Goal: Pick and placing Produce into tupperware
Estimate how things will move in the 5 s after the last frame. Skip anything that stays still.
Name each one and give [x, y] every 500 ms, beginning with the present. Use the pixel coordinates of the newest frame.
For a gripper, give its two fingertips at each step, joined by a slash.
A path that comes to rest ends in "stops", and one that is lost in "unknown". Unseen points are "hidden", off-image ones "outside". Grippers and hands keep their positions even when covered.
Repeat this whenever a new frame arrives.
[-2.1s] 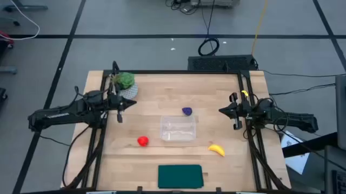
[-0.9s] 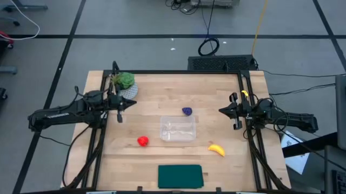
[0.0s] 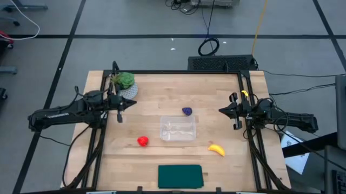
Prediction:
robot's right gripper: [219, 110]/[219, 110] [219, 110]/[219, 110] [219, 110]/[219, 110] [219, 110]/[219, 110] [219, 110]/[219, 110] [219, 110]/[219, 110] [219, 110]/[219, 110] [219, 110]/[219, 110] [217, 111]/[217, 111] [215, 112]/[215, 112] [216, 116]/[216, 116]

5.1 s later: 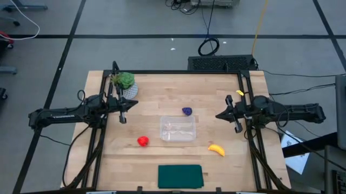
robot's right gripper: [215, 116]/[215, 116] [214, 119]/[214, 119] [212, 121]/[212, 121] [213, 127]/[213, 127] [214, 135]/[214, 135] [219, 137]/[219, 137] [220, 142]/[220, 142] [221, 141]/[221, 141] [219, 142]/[219, 140] [218, 145]/[220, 138] [217, 146]/[220, 138]

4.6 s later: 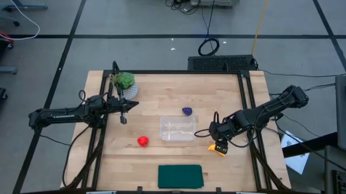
yellow toy banana: [217, 149] [217, 149] [217, 149] [217, 149] [217, 149] [217, 149] [217, 149] [216, 147] [215, 145] [214, 143] [213, 139]
robot's right gripper: [218, 145]/[220, 138] [218, 146]/[220, 138] [217, 147]/[219, 140] [217, 150]/[219, 143] [216, 150]/[218, 143] [216, 151]/[218, 144] [216, 150]/[218, 144] [217, 149]/[218, 145] [216, 148]/[217, 144] [214, 146]/[215, 142] [214, 140]/[215, 136]

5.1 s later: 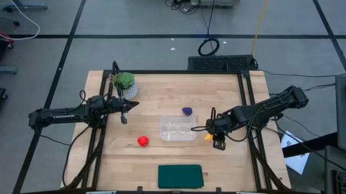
yellow toy banana: [213, 138] [209, 133] [206, 127] [203, 122] [202, 118] [198, 117] [193, 116] [188, 115] [180, 114] stops
robot's right gripper: [213, 139]/[214, 135] [210, 134]/[210, 129] [205, 129]/[206, 124] [202, 123]/[203, 118] [201, 121]/[202, 116] [197, 120]/[197, 116] [192, 118]/[192, 113] [187, 116]/[186, 112] [180, 116]/[179, 111] [176, 119]/[176, 114] [179, 119]/[178, 115]

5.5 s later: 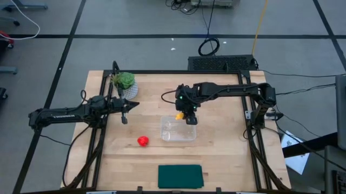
yellow toy banana: [183, 116] [182, 118] [182, 118] [182, 120] [183, 122] [183, 125] stops
robot's right gripper: [183, 119]/[183, 114] [182, 120]/[182, 116] [182, 122]/[182, 117] [183, 122]/[183, 117] [183, 122]/[182, 117] [183, 124]/[182, 119] [182, 126]/[182, 121] stops

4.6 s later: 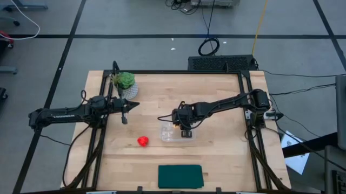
robot's right gripper: [181, 126]/[181, 121] [181, 127]/[181, 123] [181, 129]/[180, 125] [182, 130]/[181, 125] [182, 131]/[181, 126] [183, 132]/[182, 127] stops

